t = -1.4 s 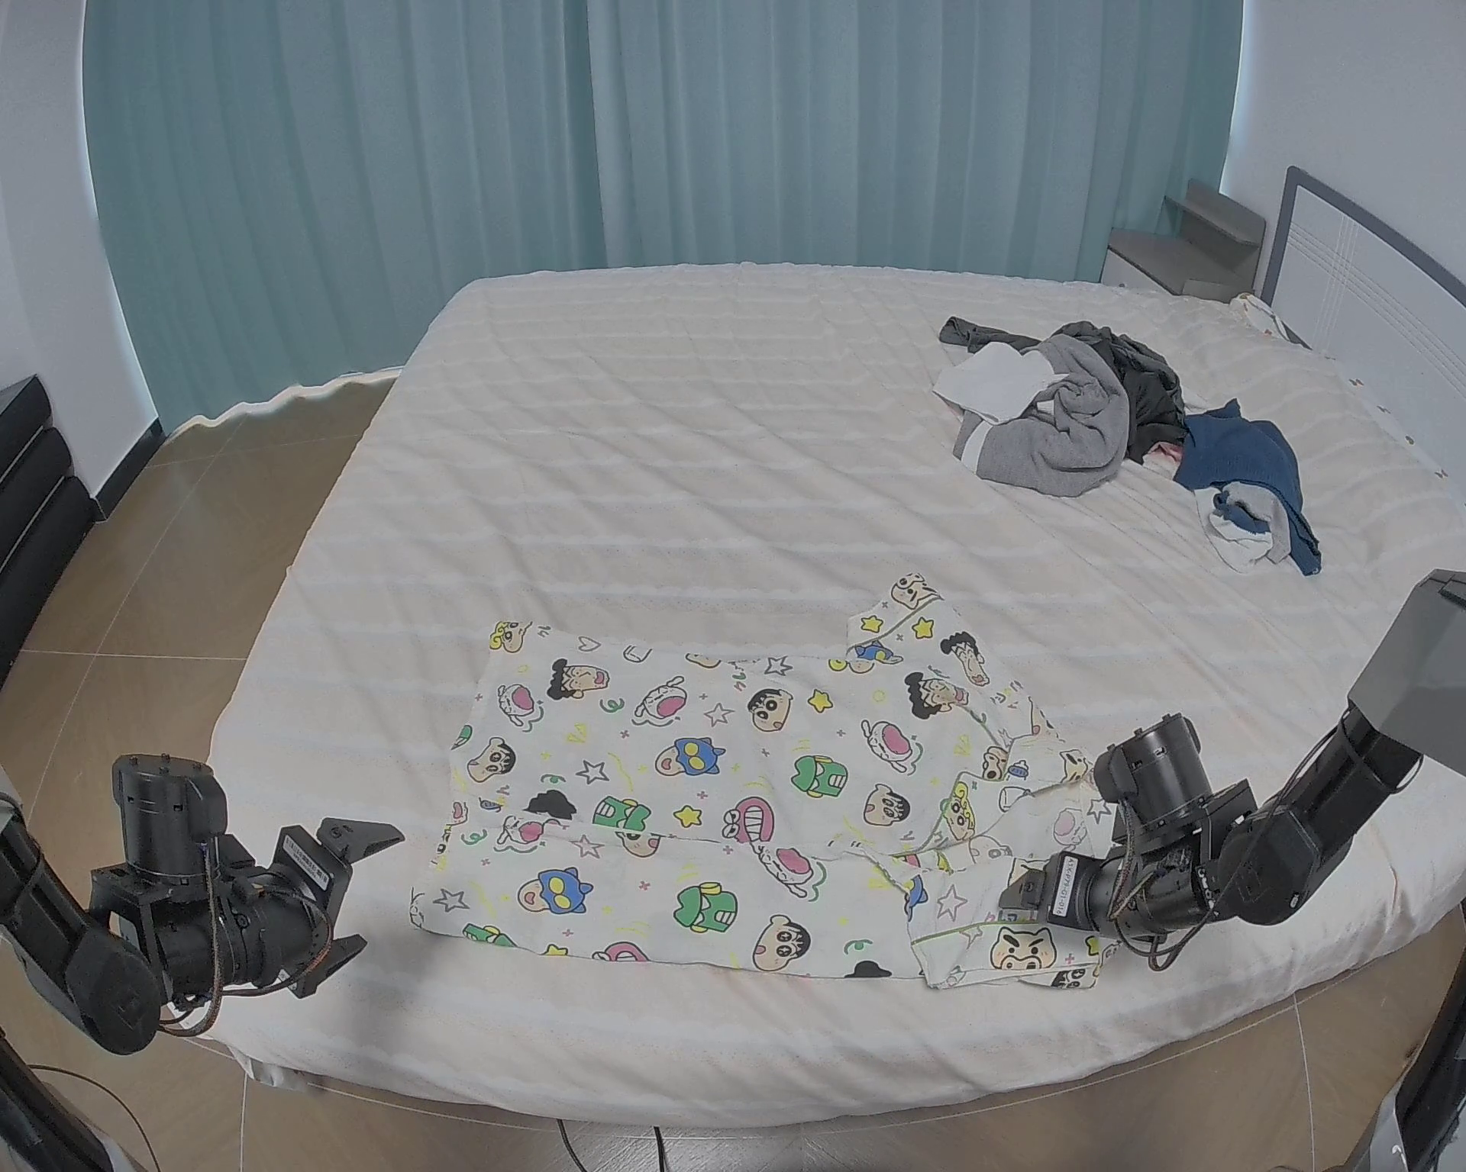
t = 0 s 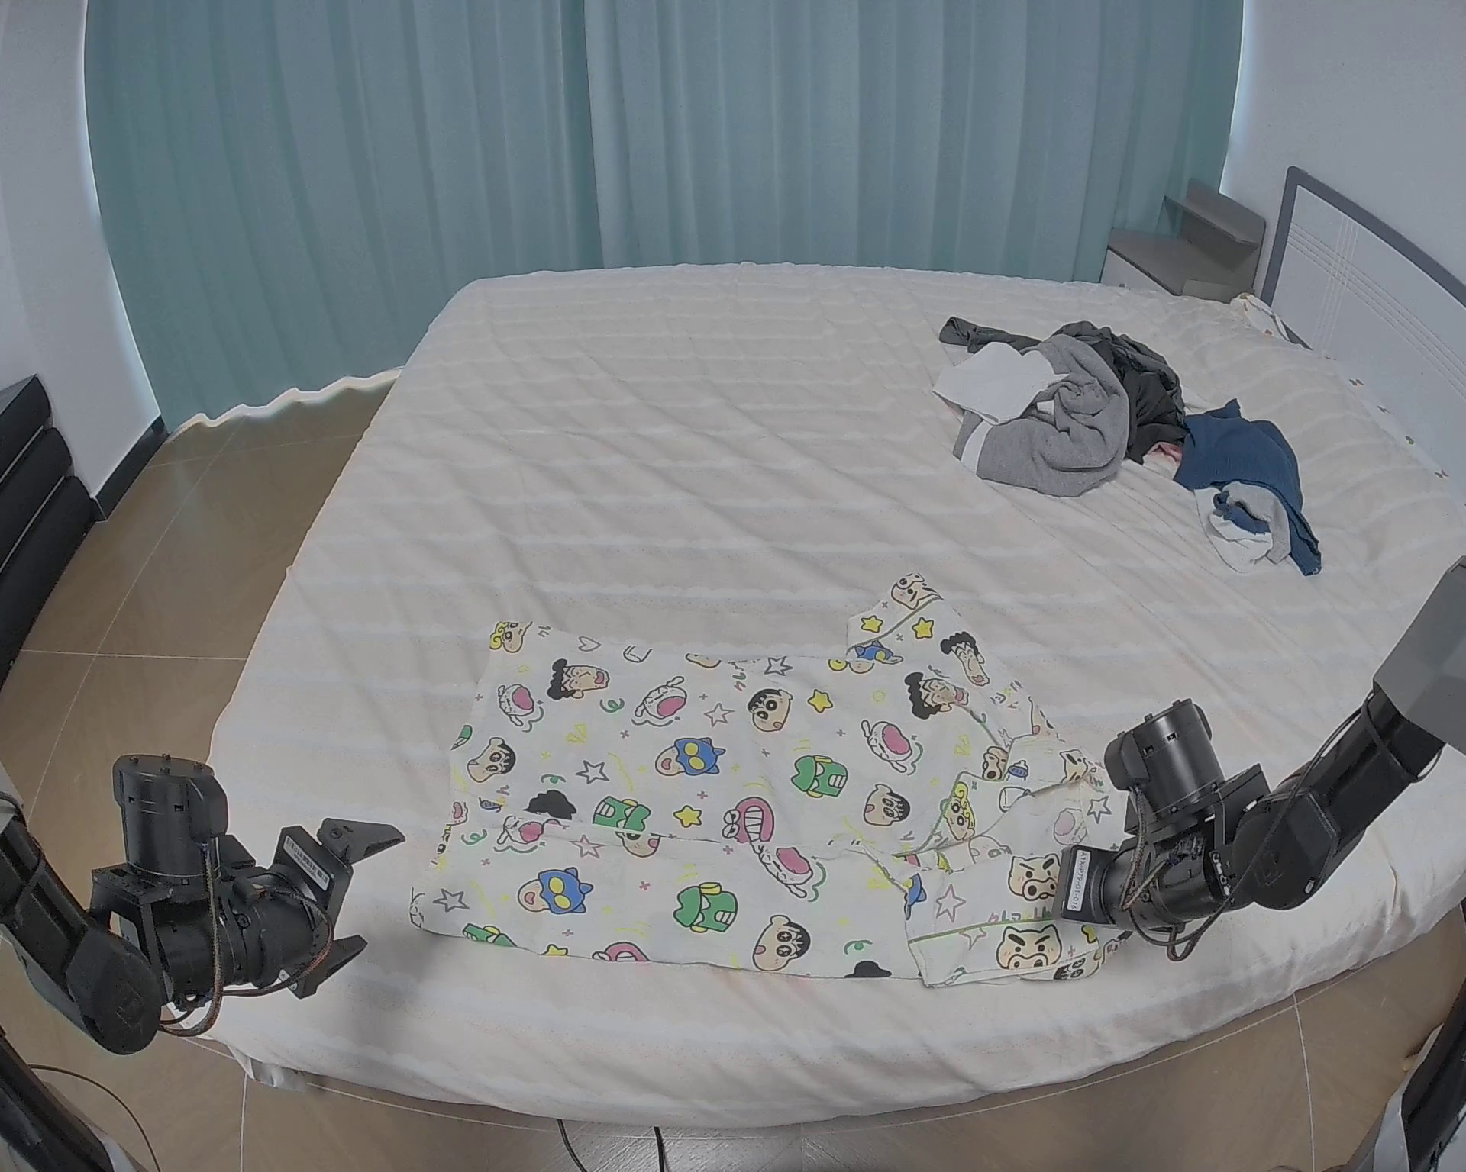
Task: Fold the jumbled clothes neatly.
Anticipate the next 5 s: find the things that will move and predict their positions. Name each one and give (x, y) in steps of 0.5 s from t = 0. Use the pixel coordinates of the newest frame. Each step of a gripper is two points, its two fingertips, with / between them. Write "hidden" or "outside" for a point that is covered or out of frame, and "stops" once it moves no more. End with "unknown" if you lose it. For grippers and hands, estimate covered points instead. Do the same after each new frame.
white cartoon-print pajama shirt: (767, 806) (767, 806) (767, 806) (768, 807) (770, 808) (771, 810) (772, 810) (773, 845) (776, 916) (777, 952) (777, 957)
robot's left gripper: (360, 938)/(394, 838) (360, 939)/(394, 838) (361, 939)/(394, 839) (360, 938)/(394, 838) (360, 939)/(394, 839) (361, 943)/(394, 843) (365, 945)/(397, 845) (368, 943)/(396, 844) (368, 943)/(396, 843) (360, 892)/(391, 793) (352, 874)/(397, 792)
robot's right gripper: (1066, 893)/(1070, 894) (1015, 894)/(1104, 910) (984, 902)/(1085, 923) (1045, 933)/(1049, 933) (1078, 954)/(1082, 954) (1080, 966)/(1085, 967) (1043, 942)/(1145, 962) (1053, 855)/(1152, 888) stops

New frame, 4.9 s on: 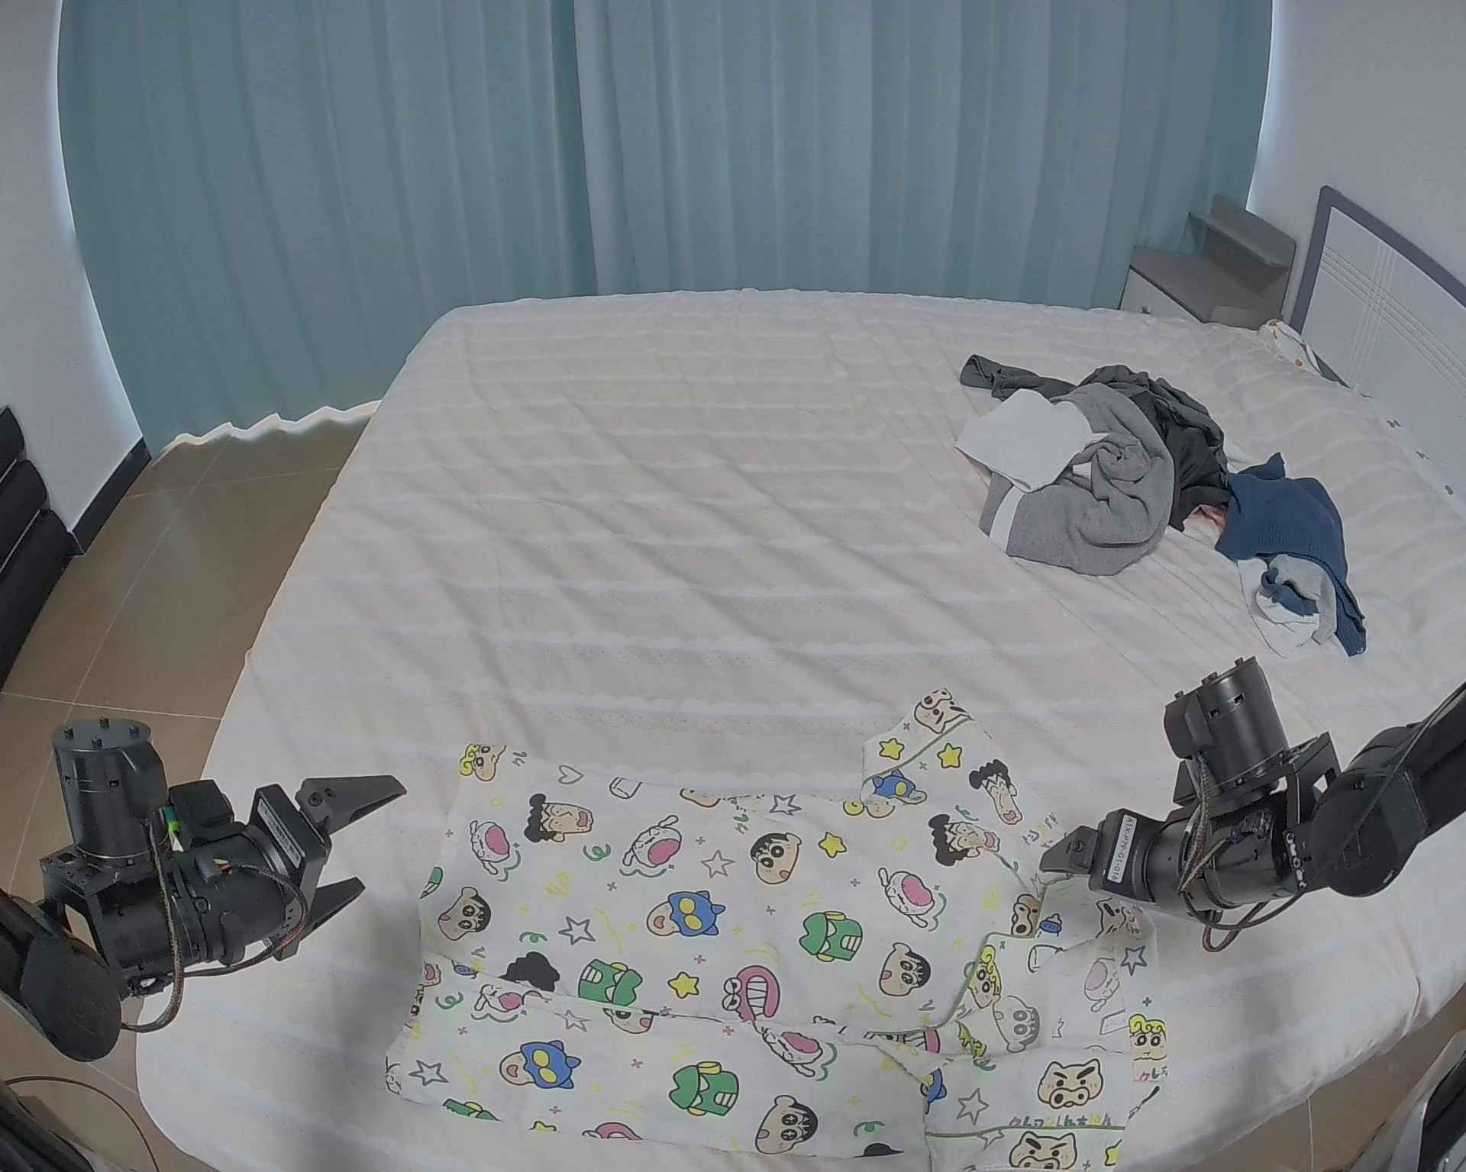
robot's left gripper: (356, 883)/(392, 789) (350, 774)/(425, 736) (424, 777)/(495, 756) (447, 797)/(515, 780) (494, 798)/(509, 794) (463, 775)/(466, 774) (448, 773)/(452, 772) (457, 780)/(460, 779) (463, 789)/(467, 788) (466, 791)/(470, 790) (457, 755)/(460, 755)
robot's right gripper: (1045, 851)/(1144, 884) (1036, 844)/(1136, 877) (1031, 851)/(1135, 880) (1025, 855)/(1131, 883) (1041, 832)/(1143, 865) (1044, 781)/(1137, 807) (975, 754)/(1060, 783) (933, 728)/(1010, 758) (917, 715)/(992, 744) (953, 717)/(957, 718) (969, 666)/(973, 667)

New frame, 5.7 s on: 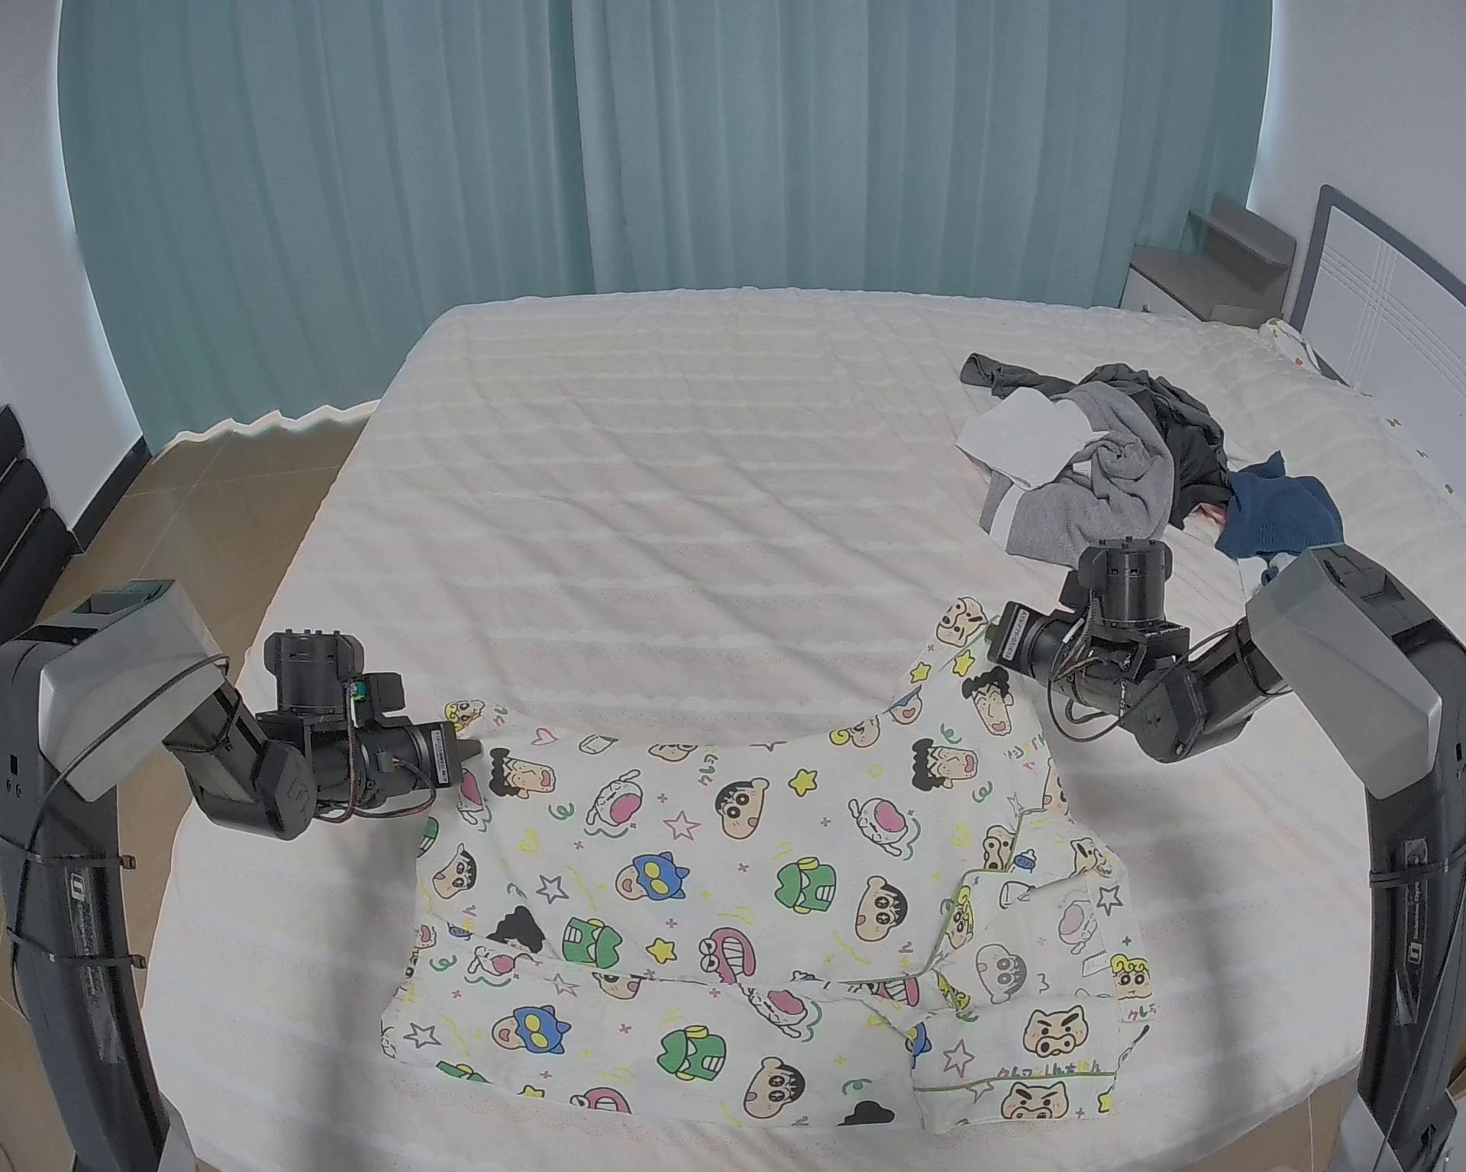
white cartoon-print pajama shirt: (774, 911) (774, 911) (774, 920) (772, 938) (771, 956) (770, 971) stops
robot's left gripper: (466, 743)/(469, 743) (457, 737)/(461, 737) (460, 765)/(463, 765) (438, 779)/(441, 779) (437, 824)/(440, 824) (437, 856)/(441, 857) (437, 879)/(441, 879) (438, 895)/(441, 896) (406, 880)/(475, 901) (398, 859)/(461, 855) (387, 847)/(445, 832)
robot's right gripper: (989, 620)/(993, 621) (1004, 636)/(1007, 638) (1025, 672)/(1029, 674) (1045, 726)/(1049, 728) (1057, 795)/(1060, 795) (1067, 870)/(1071, 869) (1077, 902)/(1081, 901) (1076, 891)/(1082, 889) (1032, 876)/(1106, 865) (999, 884)/(1076, 872) (993, 881)/(1052, 870)

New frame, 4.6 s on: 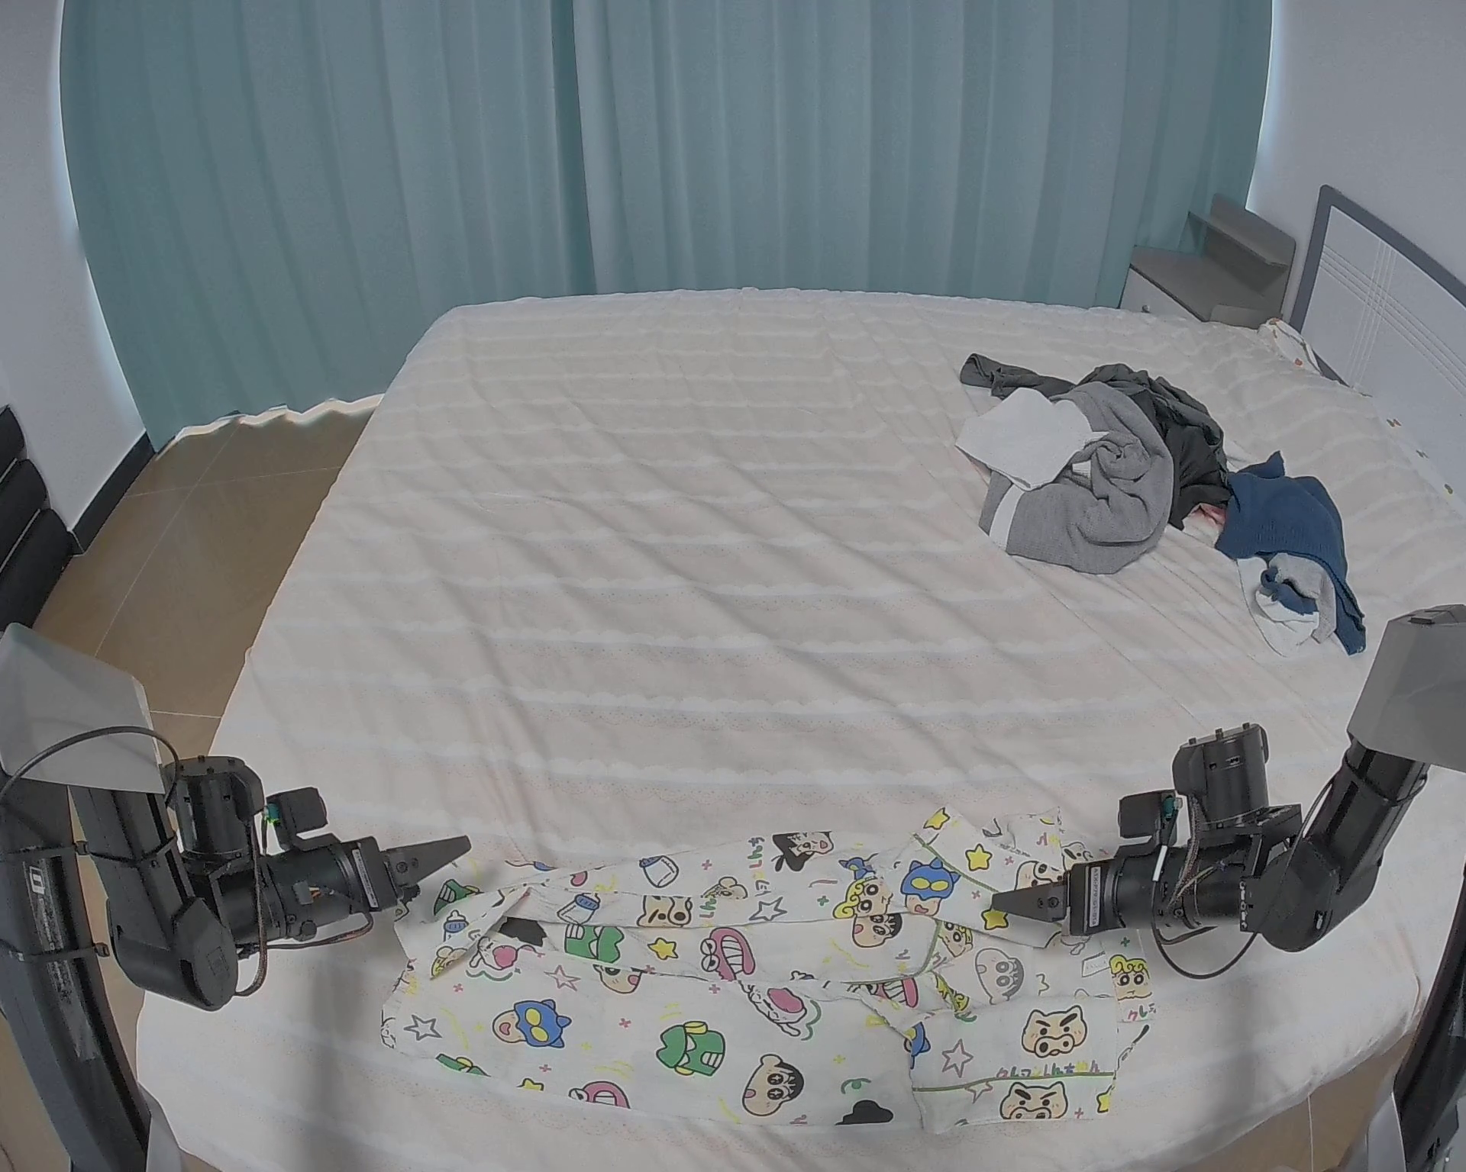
robot's left gripper: (396, 850)/(457, 840) (385, 852)/(443, 837) (383, 872)/(443, 862) (384, 876)/(444, 866) (384, 876)/(444, 866) (384, 876)/(444, 866) (382, 870)/(444, 862) (391, 900)/(455, 896) (402, 866)/(460, 852) (408, 889)/(467, 875) (437, 869)/(443, 868)
robot's right gripper: (994, 887)/(1072, 874) (1010, 878)/(1036, 874) (1030, 867)/(1035, 866) (1058, 871)/(1062, 869) (1084, 906)/(1088, 904) (1057, 853)/(1061, 851) (1033, 857)/(1055, 842) (1025, 881)/(1102, 827) (1044, 886)/(1121, 832) (1045, 893)/(1123, 838) (1043, 907)/(1120, 852)

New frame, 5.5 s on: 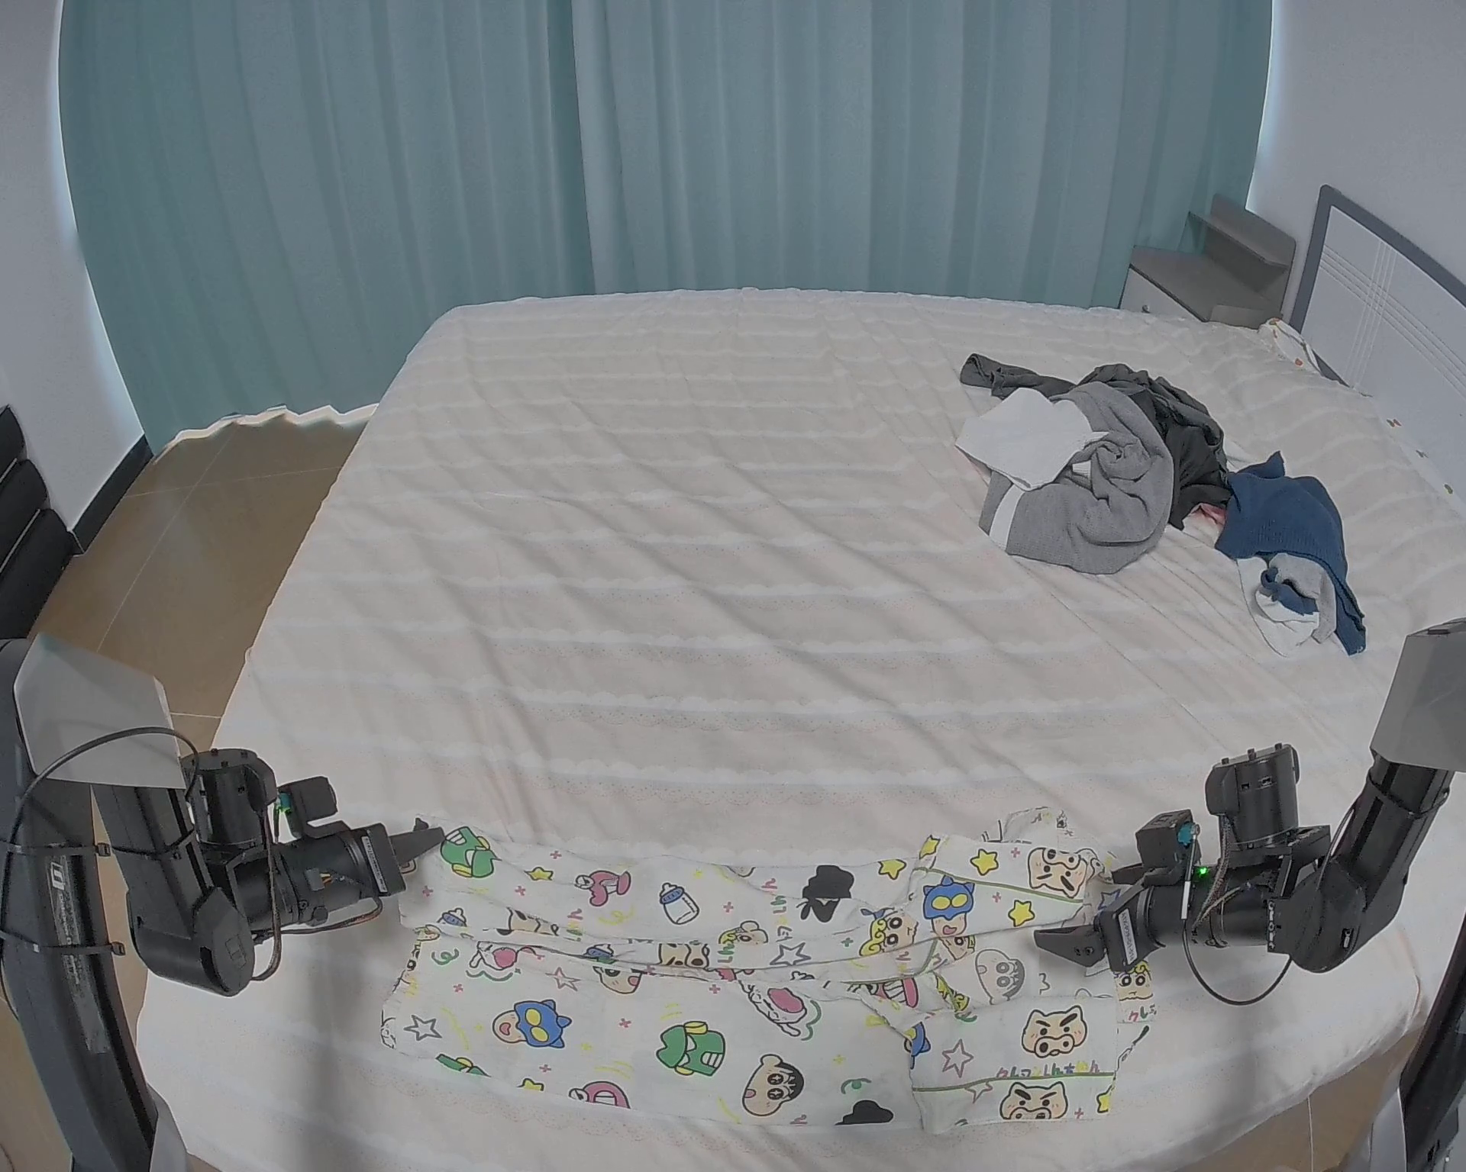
robot's left gripper: (430, 831)/(433, 830) (432, 805)/(435, 804) (434, 828)/(438, 828) (380, 844)/(438, 828) (385, 887)/(448, 890) (359, 806)/(419, 786) (334, 904)/(394, 911) (369, 890)/(428, 908) (405, 899)/(468, 917) (435, 908)/(500, 930) (455, 916)/(512, 937)
robot's right gripper: (1036, 922)/(1114, 866) (1036, 926)/(1113, 870) (1038, 928)/(1114, 873) (1041, 914)/(1121, 870) (1045, 936)/(1125, 891) (1042, 943)/(1122, 896) (1039, 954)/(1120, 905) (1059, 933)/(1141, 892) (1075, 908)/(1159, 879) stops

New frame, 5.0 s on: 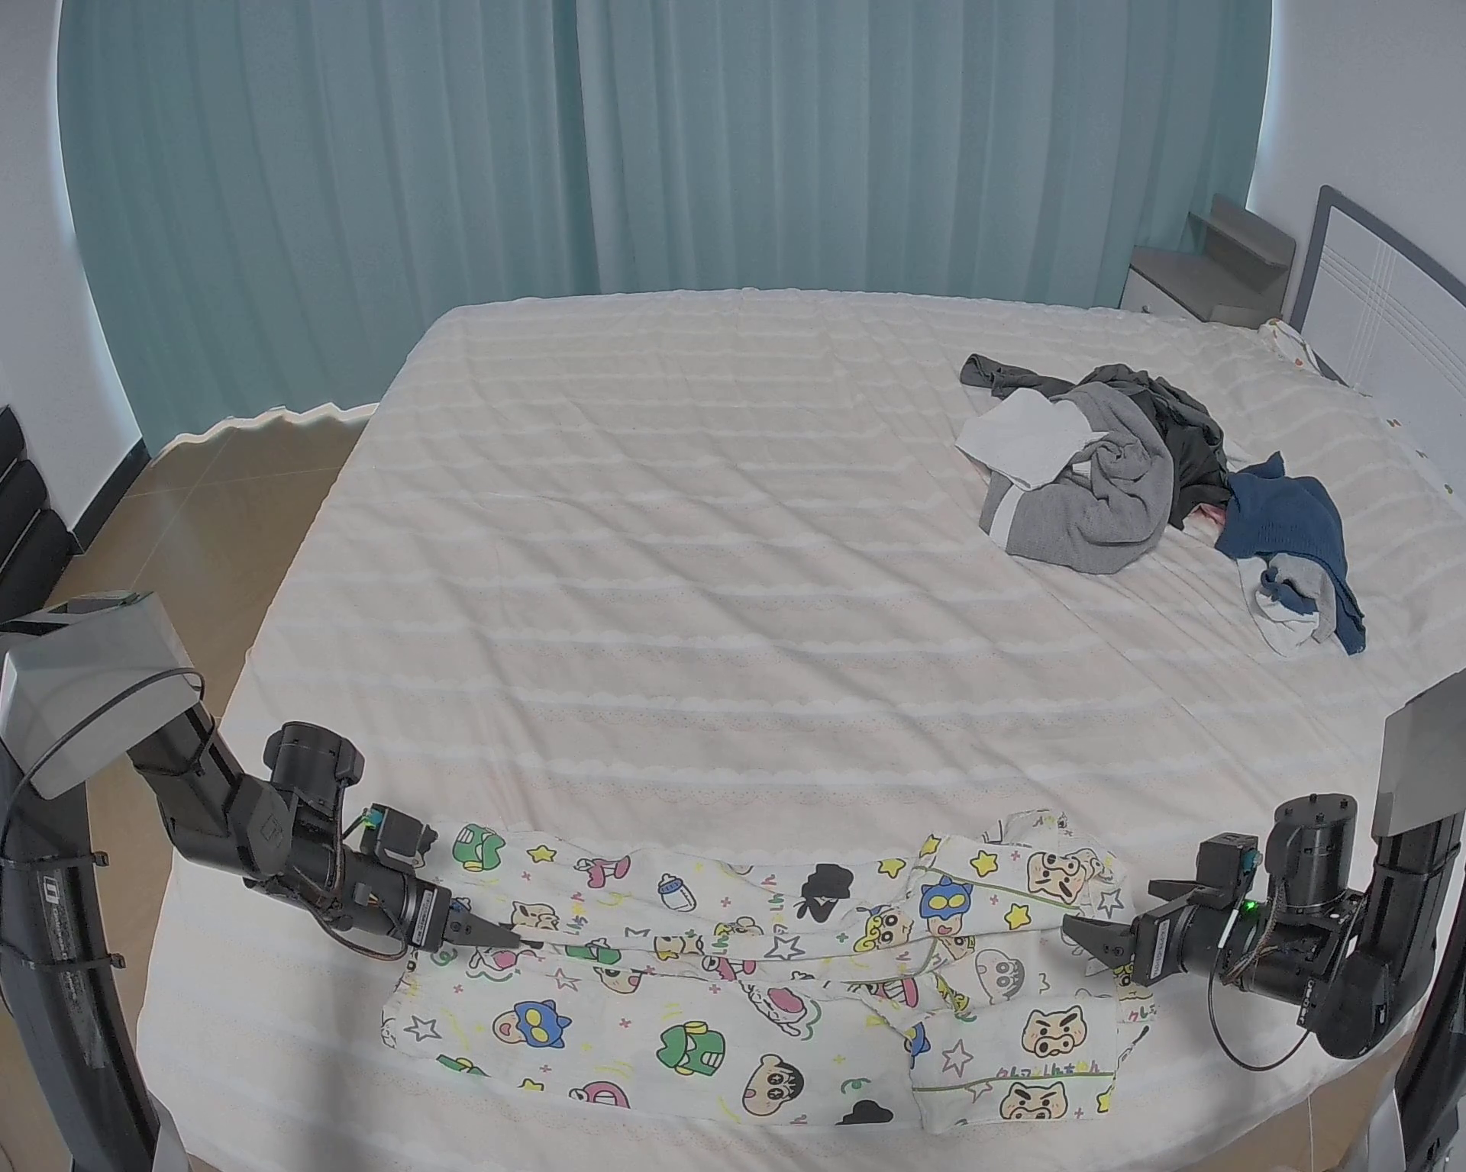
white cartoon-print pajama shirt: (765, 973) (765, 975) (727, 969) (689, 963) (650, 957) (615, 951) (620, 950) (663, 950) (712, 950) (752, 952) (756, 960)
robot's left gripper: (455, 916)/(512, 937) (473, 935)/(477, 936) (428, 919)/(431, 921) (385, 910)/(389, 910) (303, 892)/(307, 892) (259, 872)/(262, 872) (327, 859)/(331, 859) (503, 852)/(508, 853) (709, 844)/(716, 846) (802, 824)/(809, 824) (797, 834)/(853, 835)
robot's right gripper: (1068, 907)/(1152, 877) (1071, 905)/(1155, 875) (1074, 901)/(1157, 872) (1083, 895)/(1166, 868) (1085, 894)/(1168, 867) (1095, 886)/(1177, 863) stops

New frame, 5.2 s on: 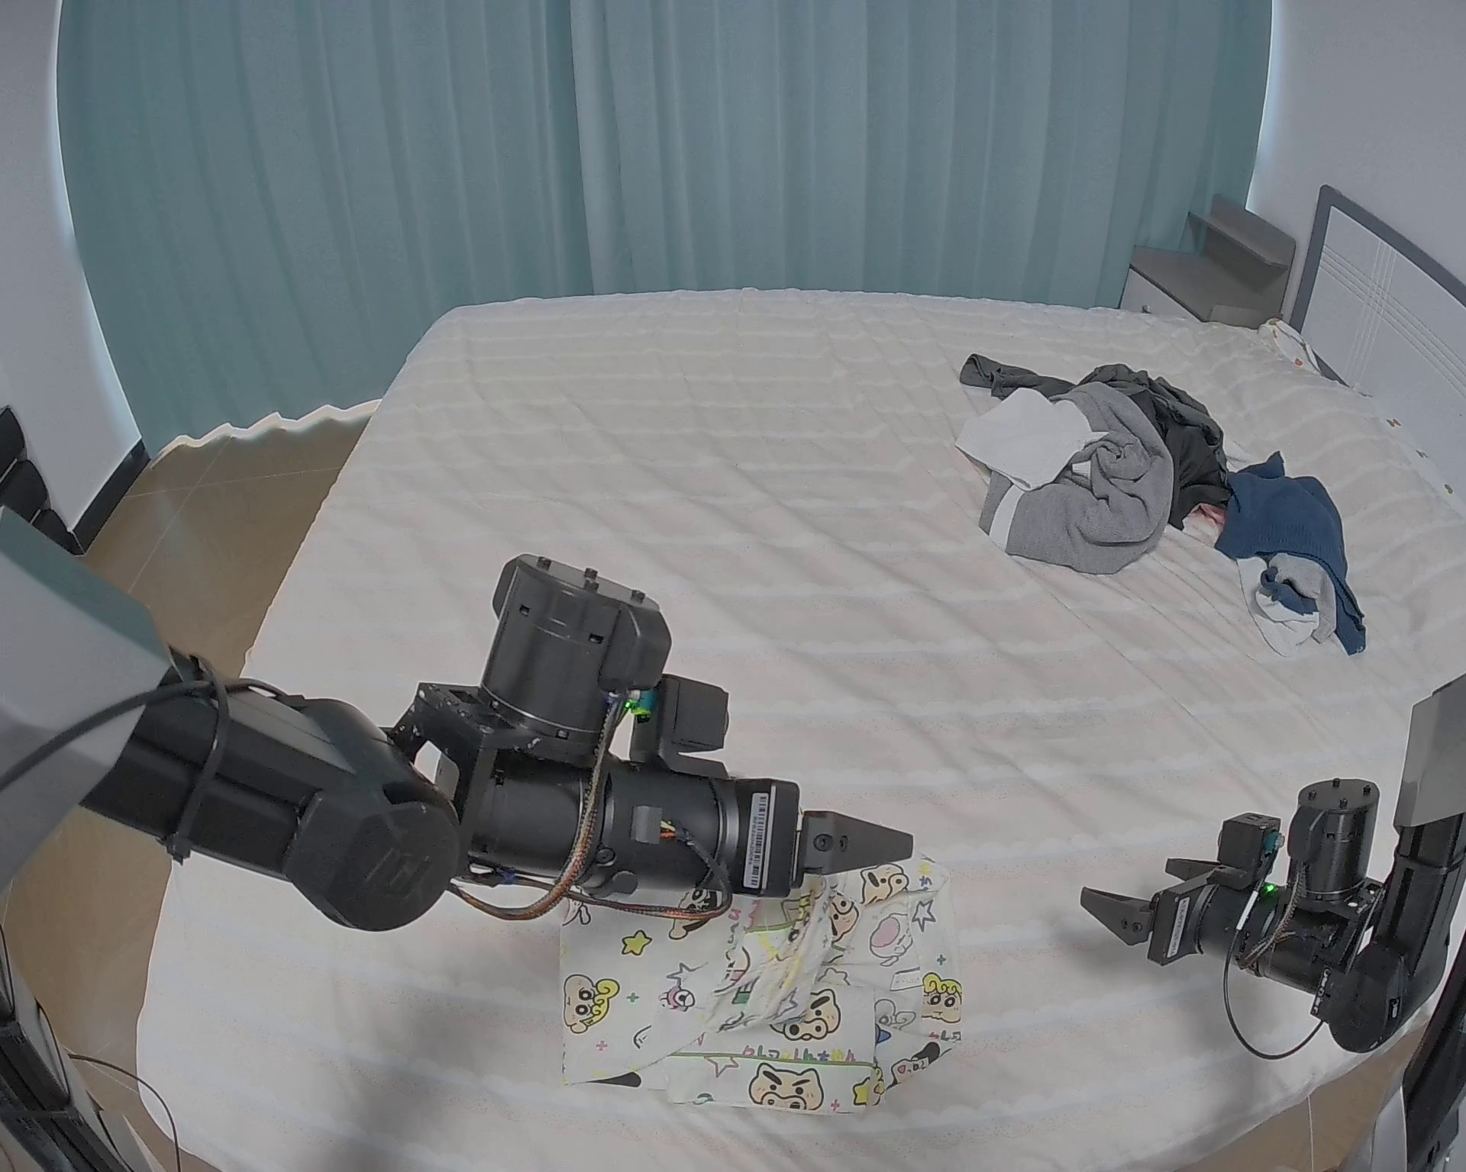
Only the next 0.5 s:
robot's left gripper: (780, 835)/(900, 840) (803, 819)/(926, 822)

